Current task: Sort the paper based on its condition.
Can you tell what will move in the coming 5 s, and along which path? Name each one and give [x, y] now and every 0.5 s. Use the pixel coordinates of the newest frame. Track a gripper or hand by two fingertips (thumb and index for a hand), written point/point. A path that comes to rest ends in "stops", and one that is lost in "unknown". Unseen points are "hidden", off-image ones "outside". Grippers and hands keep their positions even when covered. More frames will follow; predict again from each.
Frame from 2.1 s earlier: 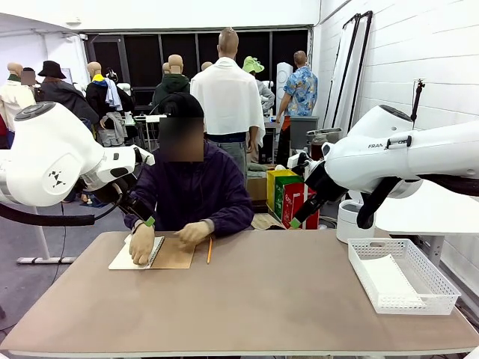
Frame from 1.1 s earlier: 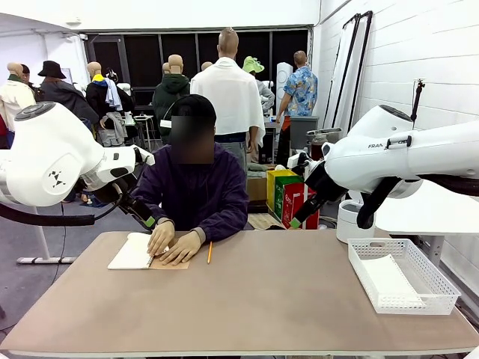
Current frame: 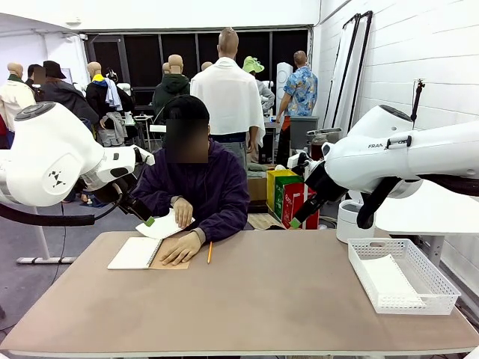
white sheet of notebook paper: [165, 224] [169, 217] [173, 210] [174, 217] [176, 213] [178, 210] [180, 206] [177, 208] [174, 209] hidden hidden
hand on the left: [189, 220]/[186, 226] [177, 208]/[176, 214] [165, 197]/[165, 202] [166, 207]/[167, 215] [169, 206]/[173, 214] [172, 205]/[179, 213] [175, 203]/[185, 212] [174, 202]/[186, 219] [174, 200]/[185, 220] [174, 199]/[179, 212] [172, 195]/[180, 198]
hand on the right: [168, 250]/[160, 260] [167, 239]/[164, 248] [165, 229]/[168, 236] [185, 225]/[190, 229] [185, 216]/[188, 220] [185, 207]/[186, 212] [185, 198]/[184, 203] [180, 200]/[176, 207] [177, 198]/[170, 207] [177, 191]/[166, 204] [177, 211]/[169, 222]

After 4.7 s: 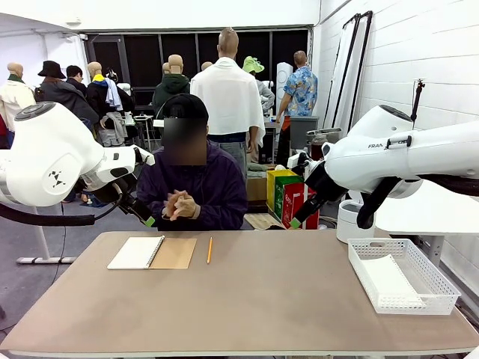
white sheet of notebook paper: hidden hidden hidden [217, 240] [233, 267] [240, 273] stops
right gripper: [293, 225]/[290, 223] [293, 225]/[290, 223] [293, 225]/[290, 223] [293, 225]/[290, 223] [293, 225]/[290, 223] [293, 225]/[290, 223] [293, 225]/[290, 223] [284, 229]/[282, 226] [272, 236]/[271, 231] [266, 239]/[265, 234] [260, 243]/[259, 237]
hand on the left: [174, 195]/[186, 192] [171, 194]/[176, 202] [179, 197]/[187, 199] [176, 206]/[165, 222] [176, 216]/[169, 226] [180, 215]/[173, 224] [176, 214]/[171, 223] [166, 219]/[164, 228] [155, 227]/[157, 237] stops
hand on the right: [178, 194]/[170, 212] [177, 221]/[168, 230] [173, 203]/[165, 217] [205, 224]/[205, 233] [220, 245]/[234, 246] [211, 237]/[220, 239] [208, 235]/[214, 238] [189, 234]/[195, 237] [166, 232]/[169, 236] [168, 231]/[170, 236] [170, 230]/[171, 235]

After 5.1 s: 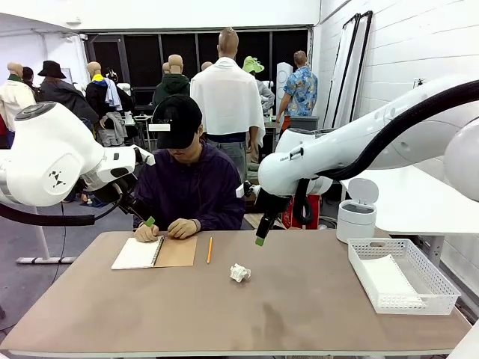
white sheet of notebook paper: [240, 273] [240, 273] [240, 273] [240, 273] [240, 273] [240, 273] [240, 273] [240, 273] [241, 272] [242, 268] [250, 248]
right gripper: [259, 245]/[258, 239] [247, 257]/[248, 249] [241, 265]/[242, 256] [242, 270]/[243, 260] [241, 275]/[242, 265] [240, 279]/[242, 268] [239, 281]/[241, 270] [239, 281]/[241, 271] [240, 279]/[241, 272] [241, 274]/[242, 269] [250, 254]/[250, 250]
hand on the left: [157, 228]/[157, 239] [157, 230]/[157, 239] [158, 230]/[157, 239] [160, 230]/[159, 238] [163, 229]/[162, 237] [166, 227]/[164, 233] [168, 216]/[167, 221] [172, 210]/[172, 215] [175, 211]/[174, 214] [177, 214]/[175, 217] [178, 216]/[176, 219]
hand on the right: [168, 229]/[170, 235] [162, 231]/[165, 238] [165, 235]/[166, 239] [167, 230]/[169, 234] [168, 232]/[170, 235] [167, 232]/[170, 234] [168, 223]/[170, 227] [173, 215]/[175, 218] [176, 214]/[178, 218] [177, 217]/[178, 221] [179, 218]/[179, 223]

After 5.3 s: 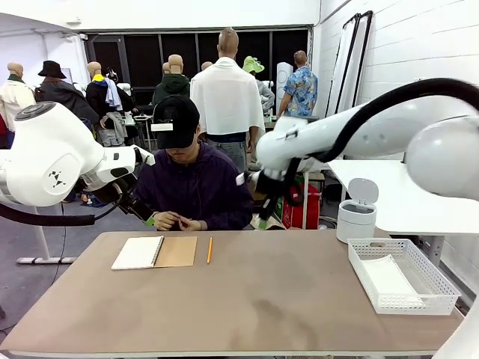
white sheet of notebook paper: [261, 222] [285, 211] [309, 199] [334, 189] [354, 189] [362, 190] [364, 193] [364, 195] [362, 199] [360, 201] [358, 202]
right gripper: [261, 228]/[261, 224] [283, 216]/[285, 212] [306, 205]/[309, 200] [329, 194]/[335, 189] [349, 192]/[356, 188] [357, 194]/[365, 190] [358, 195]/[367, 192] [358, 198]/[367, 195] [356, 201]/[366, 199] [354, 202]/[364, 200] [350, 203]/[365, 201]
hand on the right: [180, 218]/[180, 222] outside outside outside [293, 228]/[299, 230] [293, 228]/[300, 230] [293, 228]/[300, 230] outside outside outside outside

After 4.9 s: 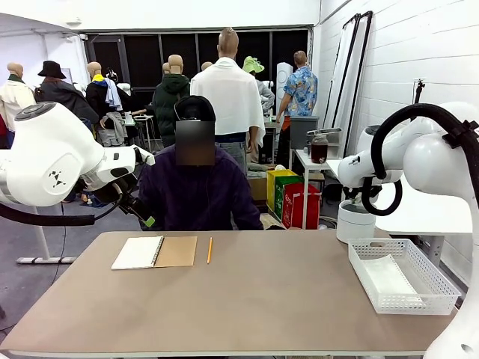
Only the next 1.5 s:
right gripper: [352, 203]/[364, 201] [343, 202]/[370, 201] stops

